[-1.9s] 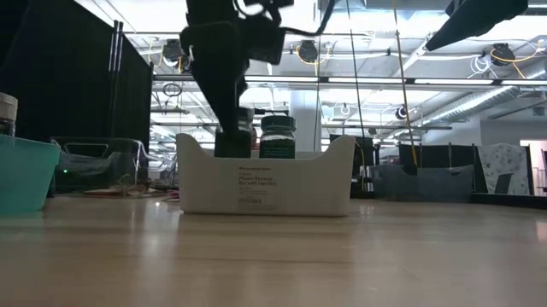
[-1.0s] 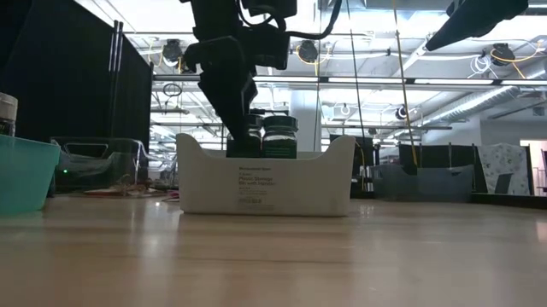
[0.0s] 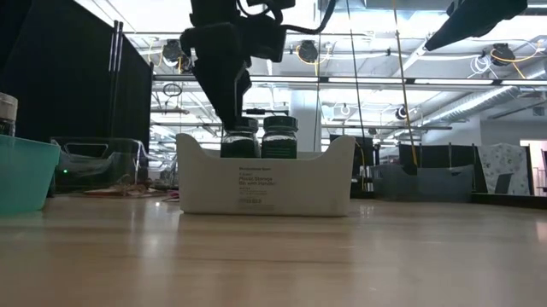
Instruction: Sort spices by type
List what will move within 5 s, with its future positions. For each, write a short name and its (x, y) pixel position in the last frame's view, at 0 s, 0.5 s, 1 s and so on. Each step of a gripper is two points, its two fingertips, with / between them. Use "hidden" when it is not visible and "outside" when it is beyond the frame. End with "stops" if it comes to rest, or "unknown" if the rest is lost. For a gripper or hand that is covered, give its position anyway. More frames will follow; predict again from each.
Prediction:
green-lidded spice jar: (240, 163) (240, 163) (240, 163) (239, 162) (238, 162) (238, 162) (233, 163) (228, 165) stops
robot's left gripper: (240, 142)/(235, 141) (236, 120)/(232, 123) (251, 124)/(250, 124) (244, 142)/(243, 142) (231, 124)/(231, 124) (256, 122)/(256, 122) (258, 143)/(258, 144) (291, 134)/(291, 134) (291, 136)/(291, 136) (279, 168)/(279, 168) (285, 184)/(285, 184)
robot's right gripper: (428, 48)/(428, 48) (426, 47)/(426, 47) (426, 49)/(426, 49) (435, 81)/(435, 81) (433, 79)/(433, 79) (430, 75)/(430, 75) stops

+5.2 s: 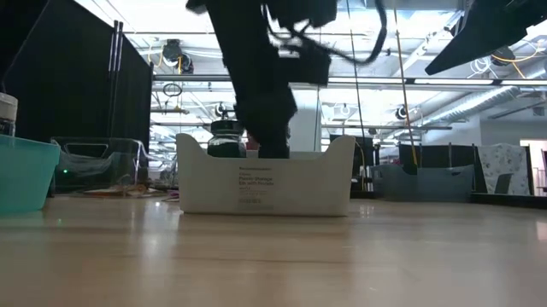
robot's left gripper: (285, 176)/(285, 177) (234, 152)/(234, 152) (244, 163)/(244, 163) (241, 164)/(241, 164) (242, 120)/(242, 120) outside outside outside outside outside outside
robot's right gripper: (428, 72)/(428, 72) (428, 72)/(428, 72) (428, 72)/(428, 72) (428, 72)/(428, 72) (426, 69)/(426, 69) outside outside outside outside outside outside

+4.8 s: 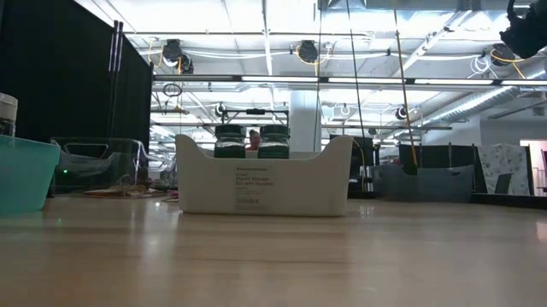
round dark spice bottle: hidden hidden hidden hidden hidden (520, 98) (474, 68) (419, 40) (352, 17) (344, 19) (336, 21)
robot's left gripper: outside outside outside outside outside outside outside outside (237, 4)/(237, 3) (249, 4)/outside (289, 33)/outside
robot's right gripper: outside outside outside outside outside (530, 95)/(545, 112) (474, 34)/(470, 64) (468, 17)/(445, 61) outside outside outside/(352, 7)

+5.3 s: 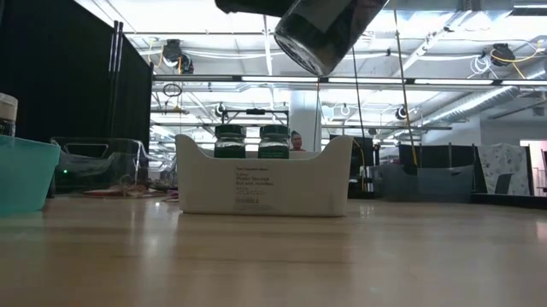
round dark spice bottle: (332, 22) (329, 21) (323, 19) (303, 14) hidden hidden hidden hidden hidden hidden hidden
robot's left gripper: (313, 32)/(330, 3) (339, 59)/(362, 36) (335, 50)/(358, 31) (315, 33)/(343, 18) outside outside outside outside outside outside outside
robot's right gripper: outside/(352, 9) outside/(352, 5) outside outside outside outside outside outside outside outside outside

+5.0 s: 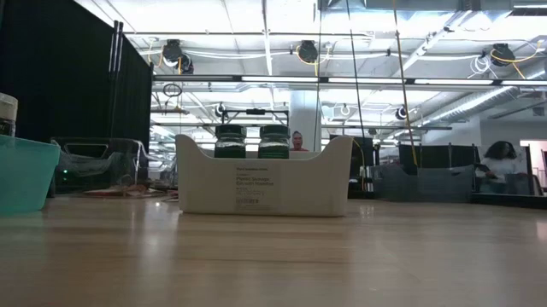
square clear spice bottle: hidden hidden hidden hidden hidden hidden (458, 9) (458, 18) (439, 20) stops
robot's right gripper: outside outside outside outside outside outside outside outside outside stops

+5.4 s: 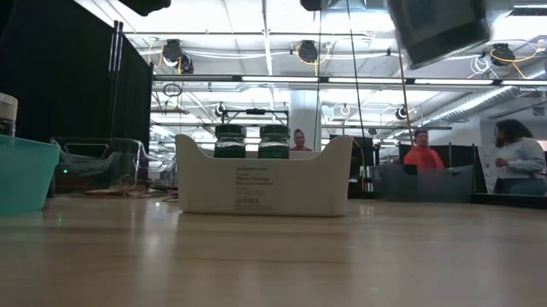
robot's right gripper: outside/(391, 2) outside/(410, 8) outside/(406, 6) outside outside outside outside stops

